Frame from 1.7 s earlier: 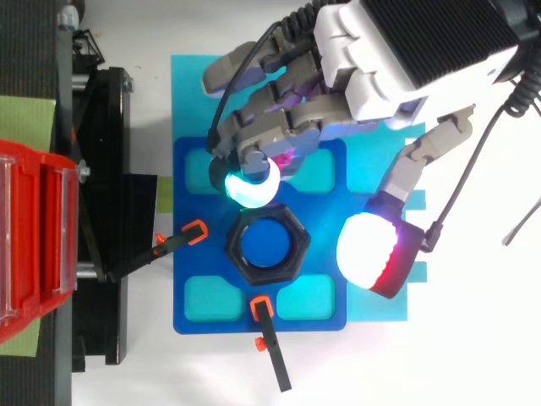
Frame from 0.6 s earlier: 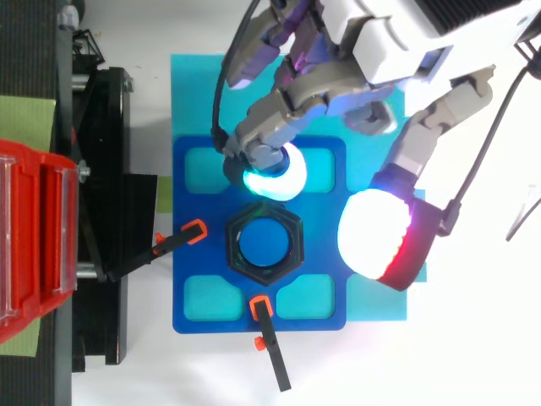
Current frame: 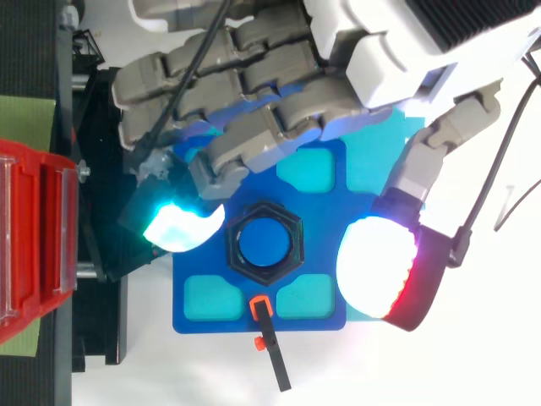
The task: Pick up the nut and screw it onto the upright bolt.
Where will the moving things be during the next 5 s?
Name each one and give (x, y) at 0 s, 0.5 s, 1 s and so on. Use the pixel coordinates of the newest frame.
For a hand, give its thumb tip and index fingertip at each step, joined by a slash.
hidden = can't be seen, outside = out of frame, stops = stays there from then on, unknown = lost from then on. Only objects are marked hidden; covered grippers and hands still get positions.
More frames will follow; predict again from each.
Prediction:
five-fingered robot hand: (364, 283)/(178, 233) (360, 291)/(196, 253) (347, 282)/(197, 247) (334, 272)/(195, 233) (329, 272)/(203, 226) (329, 270)/(217, 218) (332, 249)/(248, 192) (339, 227)/(274, 171) (342, 232)/(264, 175) (338, 263)/(221, 207) (336, 283)/(199, 229)

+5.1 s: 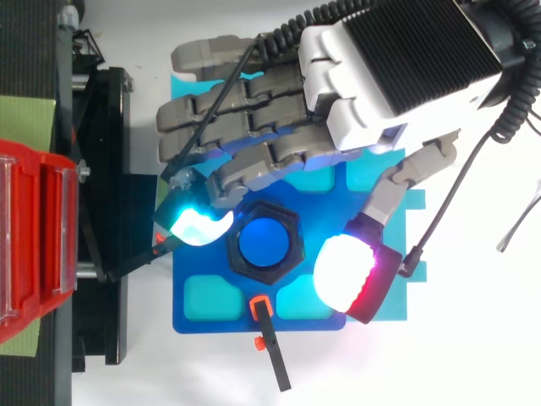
five-fingered robot hand: (336, 283)/(200, 231) (330, 279)/(201, 226) (329, 285)/(209, 229) (329, 275)/(225, 215) (328, 254)/(251, 198) (331, 250)/(235, 189) (336, 251)/(206, 182) (332, 272)/(187, 205) (323, 308)/(173, 248) (324, 306)/(186, 243) (326, 303)/(199, 239)

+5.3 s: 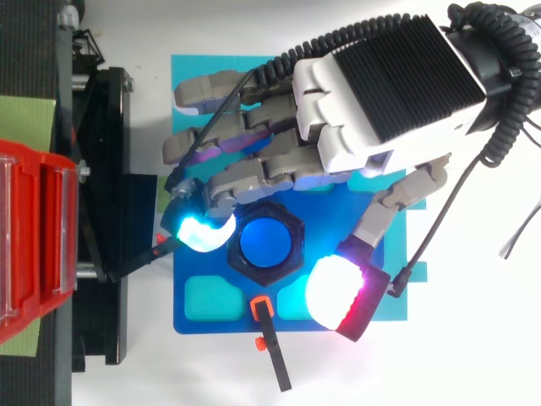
five-fingered robot hand: (326, 302)/(206, 236) (332, 278)/(230, 214) (338, 253)/(255, 192) (343, 229)/(279, 170) (341, 244)/(230, 178) (338, 258)/(182, 186) (336, 275)/(194, 206) (334, 293)/(207, 227) (337, 268)/(232, 205) (341, 244)/(257, 184) (344, 226)/(265, 165)

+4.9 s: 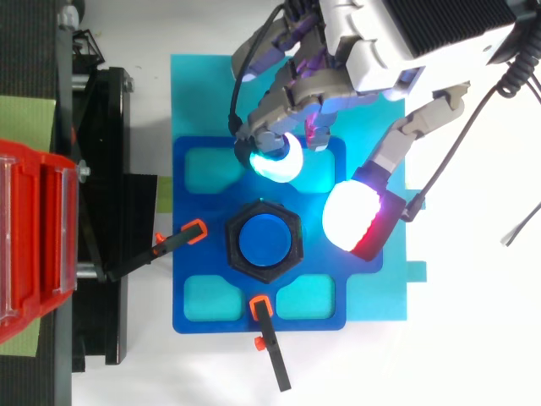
five-fingered robot hand: (343, 224)/(277, 167) (347, 232)/(218, 159) (341, 267)/(206, 197) (335, 303)/(194, 235) (324, 299)/(196, 234) (323, 288)/(206, 224) (325, 274)/(219, 211) (330, 255)/(244, 192) (338, 235)/(264, 173) (337, 249)/(240, 184) (330, 280)/(193, 219)

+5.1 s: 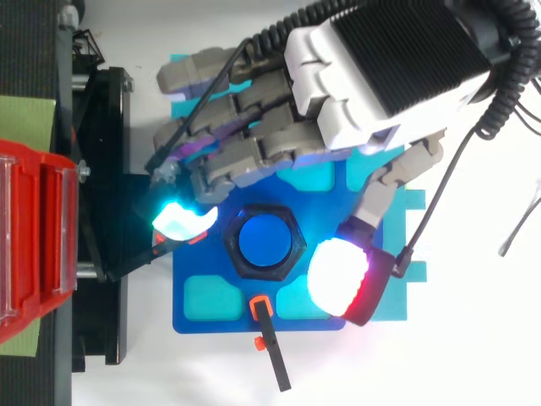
five-fingered robot hand: (329, 286)/(183, 226) (328, 304)/(196, 244) (326, 303)/(205, 238) (329, 280)/(223, 215) (336, 246)/(253, 185) (341, 236)/(257, 173) (341, 254)/(202, 189) (328, 288)/(189, 227) (326, 301)/(189, 240) (328, 302)/(194, 240) (330, 301)/(204, 234)

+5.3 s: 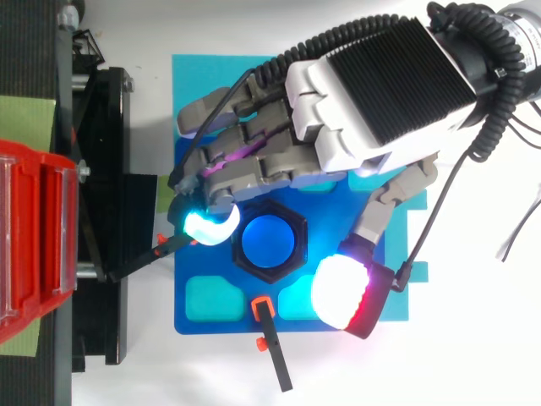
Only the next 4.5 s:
five-fingered robot hand: (332, 300)/(211, 230) (335, 277)/(229, 204) (343, 259)/(241, 185) (350, 244)/(248, 171) (339, 276)/(177, 225) (335, 288)/(184, 247) (335, 286)/(189, 245) (337, 281)/(203, 239) (338, 275)/(210, 230) (338, 268)/(223, 217)

